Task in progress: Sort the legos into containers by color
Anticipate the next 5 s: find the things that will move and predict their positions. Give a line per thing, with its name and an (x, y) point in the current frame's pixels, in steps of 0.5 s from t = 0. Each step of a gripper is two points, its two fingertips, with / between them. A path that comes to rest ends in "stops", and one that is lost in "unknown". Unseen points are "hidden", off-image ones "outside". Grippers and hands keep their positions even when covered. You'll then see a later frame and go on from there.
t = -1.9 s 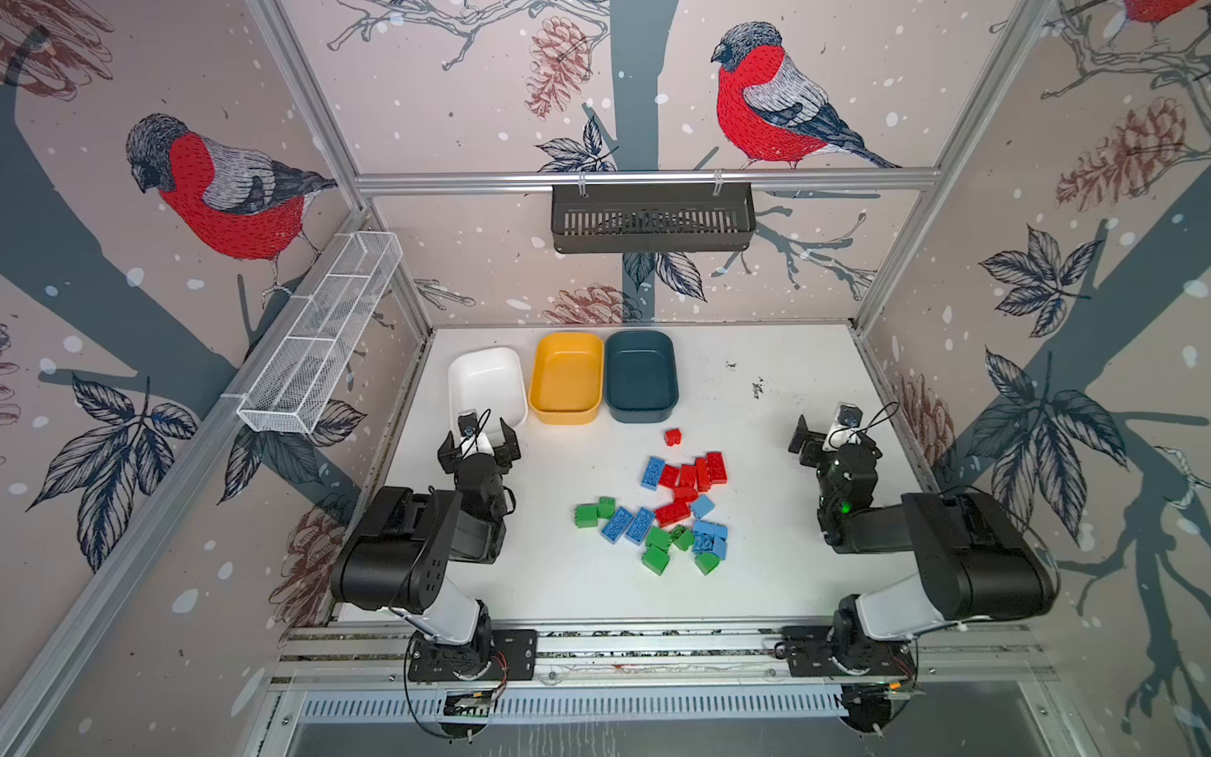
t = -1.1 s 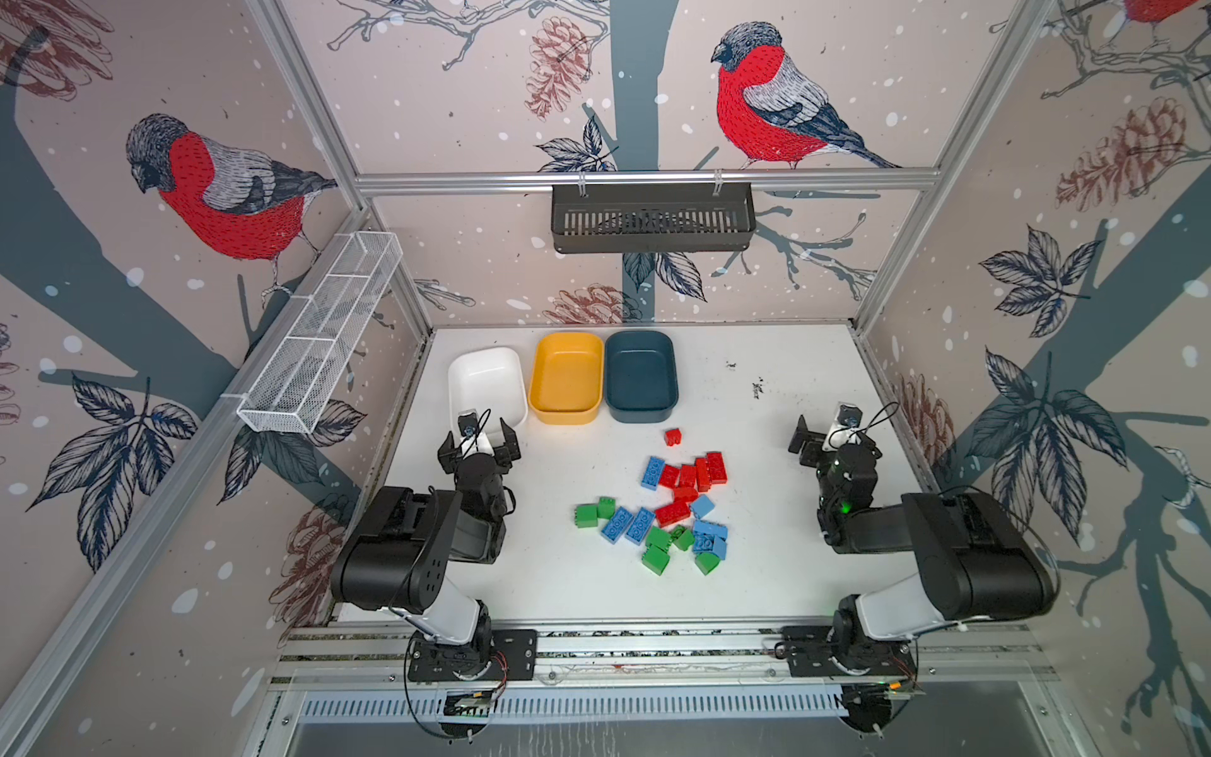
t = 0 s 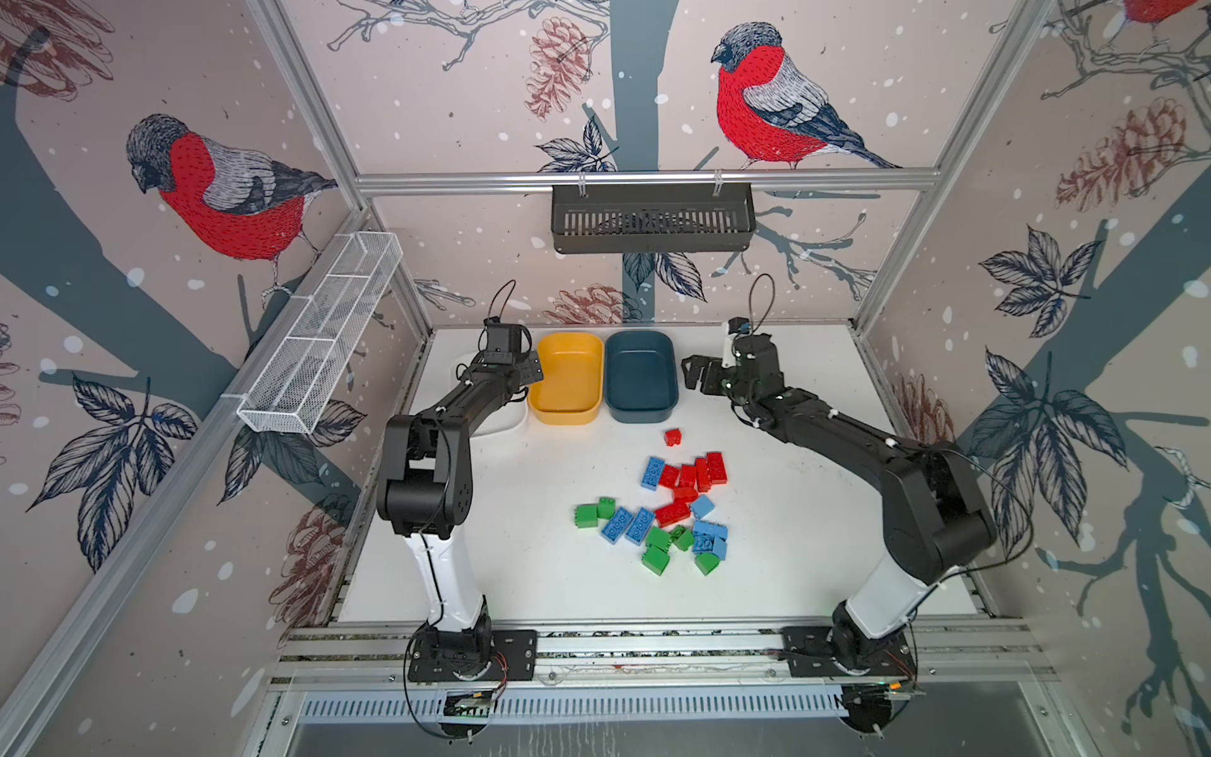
white container: (490, 392) (492, 390) (509, 386) (547, 391) (567, 395) (571, 390) (563, 381) stops
yellow container: (566, 377) (566, 377) (587, 377) (628, 383) (649, 386) (647, 386) (633, 375) (632, 375) (633, 380) (635, 389) (638, 391)
dark teal container: (640, 375) (640, 375) (657, 378) (701, 385) (724, 390) (721, 388) stops
left gripper: (532, 356)/(539, 375) (554, 352)/(556, 371) (571, 354)/(573, 373) (608, 359)/(611, 380) (614, 356)/(619, 375) (615, 340)/(621, 357) (601, 333)/(608, 350) (604, 343)/(611, 363) (610, 355)/(616, 377) (616, 362)/(622, 385) (618, 360)/(624, 384)
right gripper: (685, 384)/(687, 360) (623, 384)/(626, 361) (609, 382)/(613, 361) (642, 394)/(644, 374) (665, 399)/(667, 378) (657, 389)/(659, 368) (644, 383)/(646, 362) (649, 395)/(648, 373) (655, 410)/(650, 387) (661, 426)/(654, 404) (669, 442)/(661, 419)

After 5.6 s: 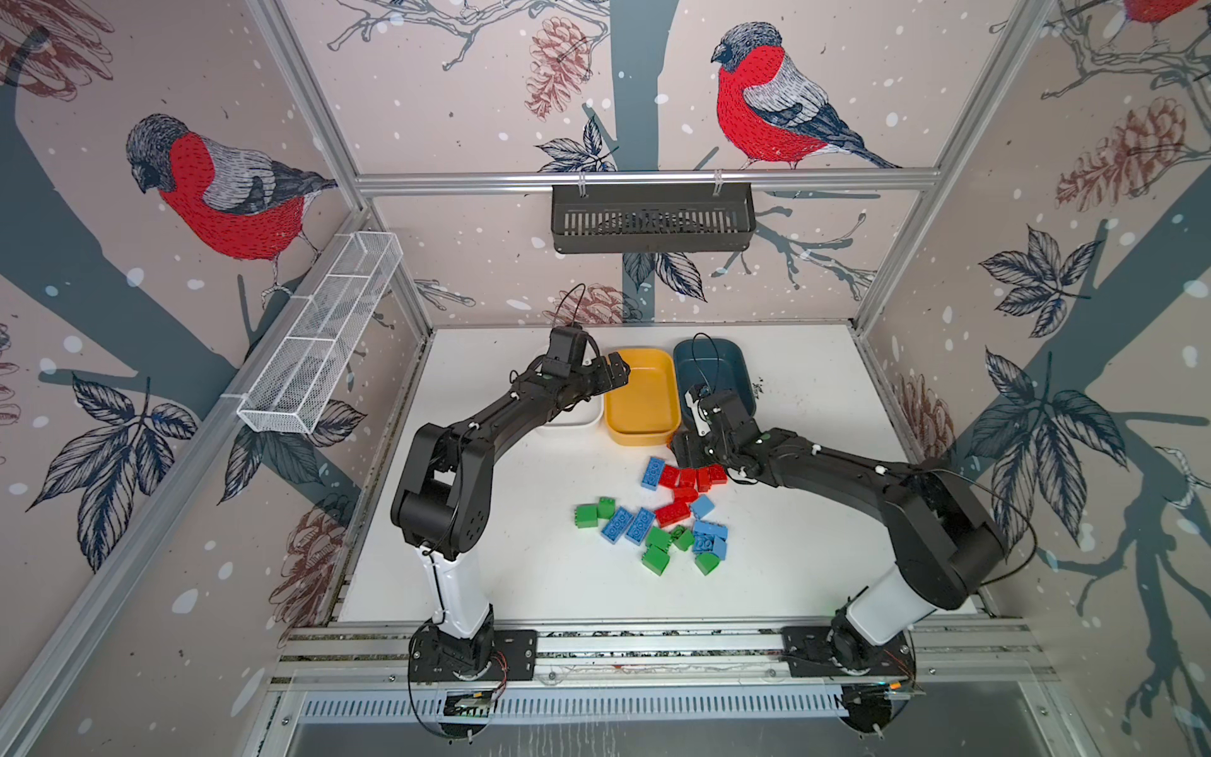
left gripper: (621, 358)/(626, 382) (614, 359)/(619, 383) (607, 360)/(613, 384) (607, 360)/(613, 384) (613, 360)/(621, 386) (609, 367)/(615, 396) (613, 367)/(618, 396) (616, 367)/(622, 396) (619, 367)/(624, 396) (622, 372)/(627, 400) (645, 405)/(646, 436)
right gripper: (677, 460)/(670, 437) (671, 461)/(665, 439) (667, 462)/(661, 441) (674, 466)/(668, 445) (702, 443)/(696, 420) (711, 399)/(708, 380) (722, 434)/(721, 410) (732, 468)/(733, 441) (729, 496)/(730, 466) (713, 496)/(712, 469) (715, 487)/(715, 463)

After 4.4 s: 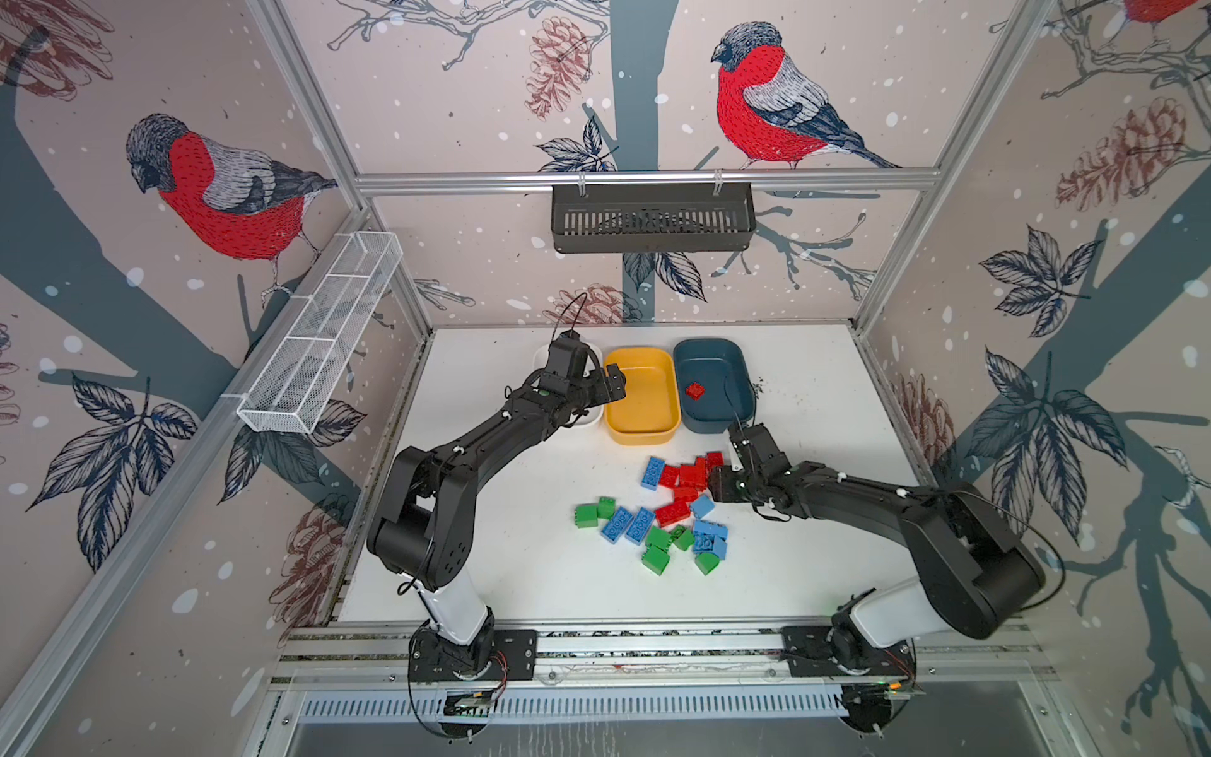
long red brick: (715, 467) (717, 466) (729, 450) (719, 405) (711, 385) (715, 393) stops
left gripper: (619, 367)/(624, 396) (641, 401)/(643, 431) (664, 431)/(662, 462) (667, 442)/(663, 471) (663, 452)/(657, 478) (657, 458)/(651, 482) (651, 464)/(645, 486) (653, 464)/(647, 486) (651, 460)/(646, 482) (654, 425)/(650, 447) (660, 383)/(656, 406)
right gripper: (713, 498)/(711, 469) (713, 488)/(713, 464) (727, 481)/(723, 458) (716, 434)/(714, 412) (707, 405)/(703, 384) (703, 404)/(702, 378) (700, 403)/(700, 373) (700, 403)/(700, 373) (703, 403)/(703, 373) (708, 407)/(708, 376) (714, 413)/(714, 381)

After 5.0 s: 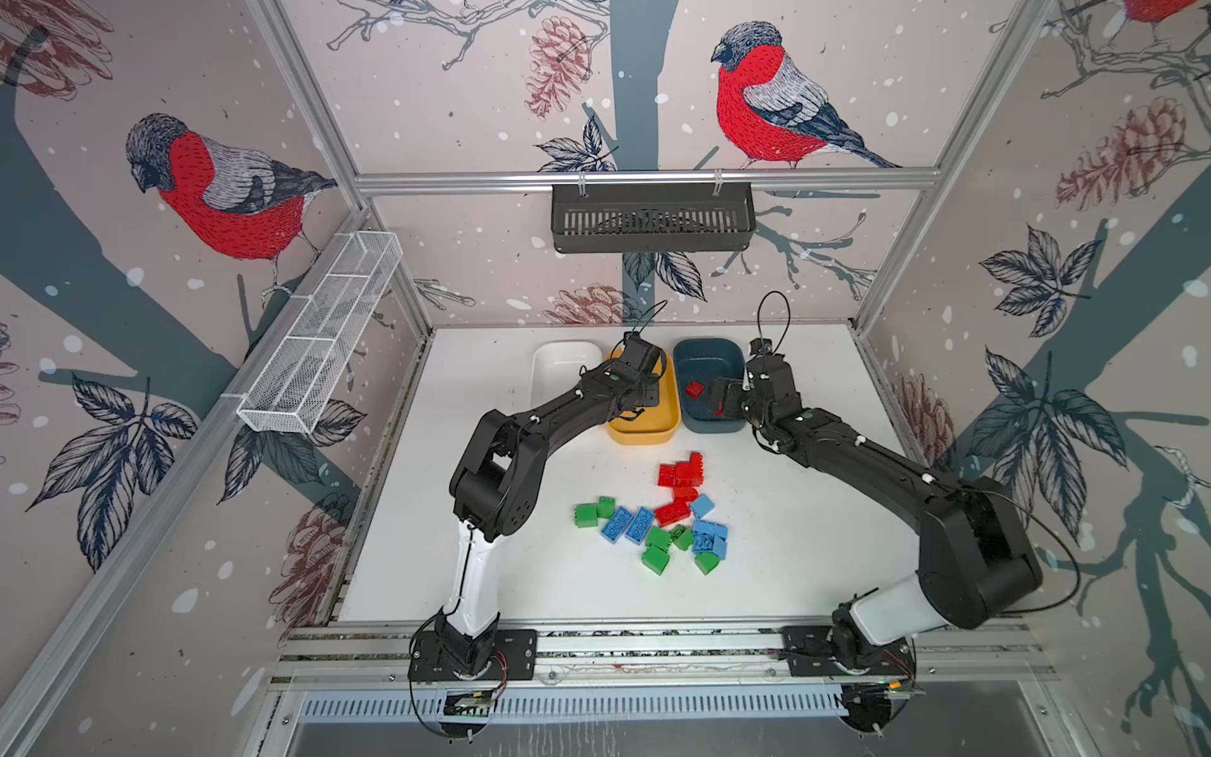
green brick: (587, 515) (587, 515) (587, 515) (587, 515) (587, 515) hidden hidden hidden hidden (583, 403) (583, 403)
left gripper: (658, 382)/(655, 405) (675, 388)/(670, 417) (668, 417)/(663, 449) (627, 470)/(624, 499) (600, 492)/(598, 520) (598, 503)/(592, 524) (585, 444)/(585, 463) (581, 400)/(583, 418) (584, 378)/(587, 398) stops
right gripper: (713, 413)/(713, 380) (716, 423)/(719, 392) (718, 433)/(724, 404) (718, 438)/(726, 410) (715, 435)/(723, 407) (713, 435)/(721, 407) (712, 449)/(718, 420) (706, 469)/(710, 440) (696, 475)/(700, 447) stops

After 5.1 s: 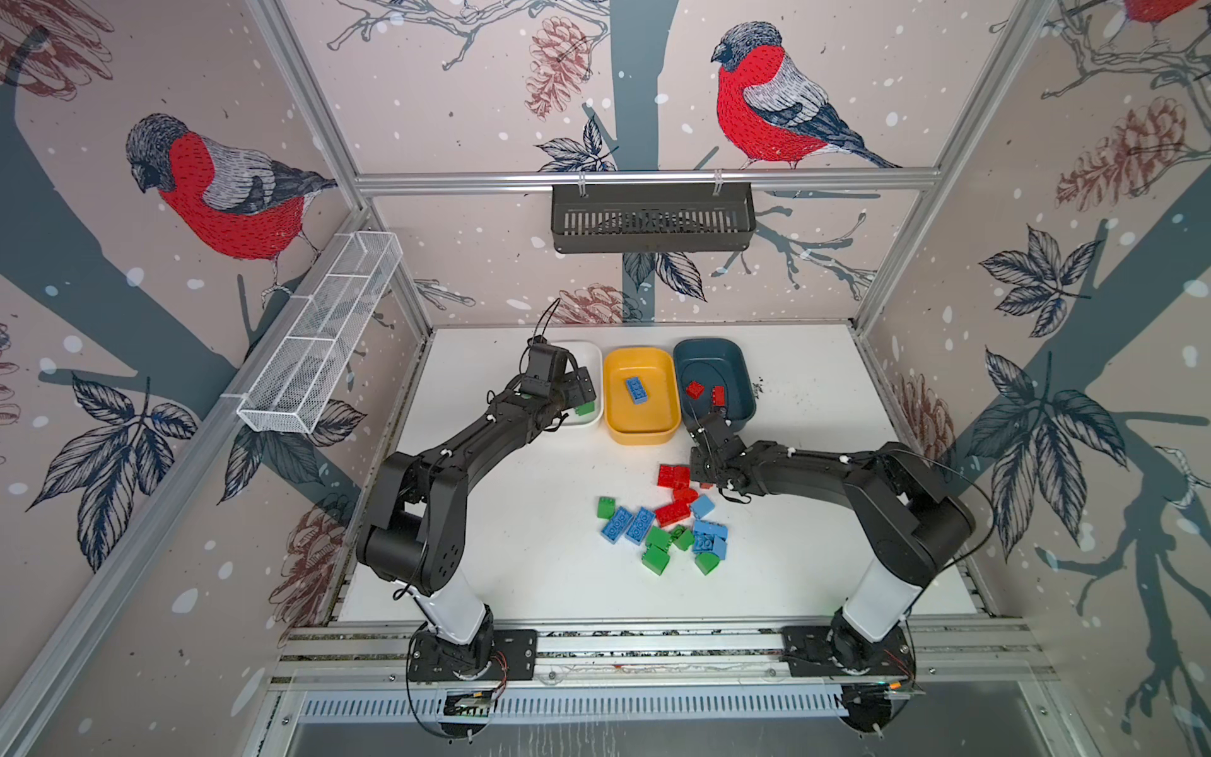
long red brick: (700, 469) hidden hidden hidden (708, 409) stops
left gripper: (588, 373)/(592, 399) (607, 375)/(611, 407) (626, 380)/(626, 416) (640, 390)/(636, 428) (655, 399)/(649, 437) (663, 418)/(655, 454) (666, 440)/(656, 473) (666, 483)/(651, 511) (666, 504)/(649, 529) (662, 510)/(648, 531) (660, 470)/(652, 488)
right gripper: (694, 477)/(694, 454) (706, 479)/(706, 456) (723, 441)/(723, 420) (713, 403)/(711, 384) (704, 405)/(704, 378) (709, 417)/(712, 389) (719, 429)/(726, 401) (741, 425)/(751, 398) stops

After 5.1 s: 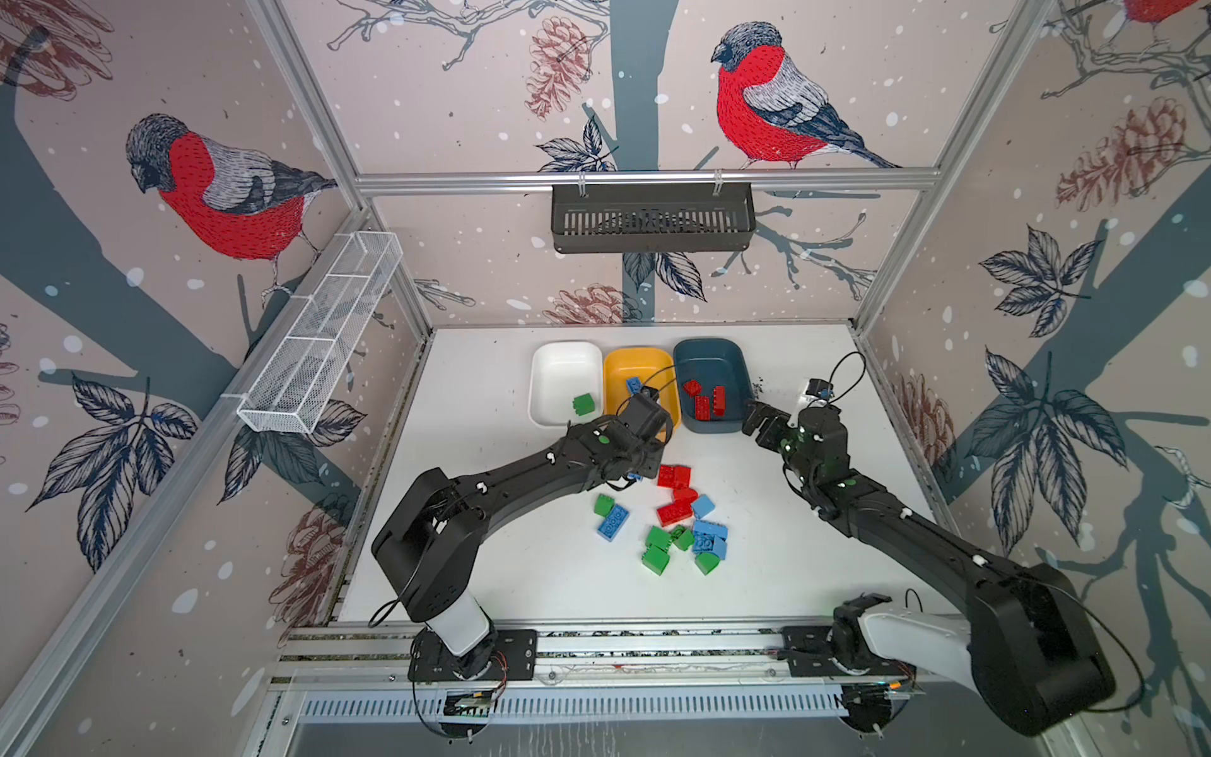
small green brick: (604, 505) (604, 505) (604, 505) (604, 505) hidden hidden hidden hidden hidden hidden (579, 397)
left gripper: (660, 460)/(653, 477) (664, 392)/(657, 409) (675, 379)/(667, 400) (668, 391)/(664, 419) (645, 429)/(640, 459) (632, 454)/(626, 484) (619, 479)/(612, 508) (616, 476)/(608, 497) (611, 440)/(607, 459) (598, 384)/(592, 401) (598, 369)/(592, 390)
right gripper: (744, 430)/(751, 401) (729, 430)/(734, 401) (725, 440)/(729, 410) (723, 448)/(725, 418) (718, 452)/(718, 422) (713, 451)/(713, 421) (709, 451)/(709, 420) (704, 453)/(702, 424) (701, 459)/(699, 429) (704, 455)/(706, 424) (708, 458)/(710, 428)

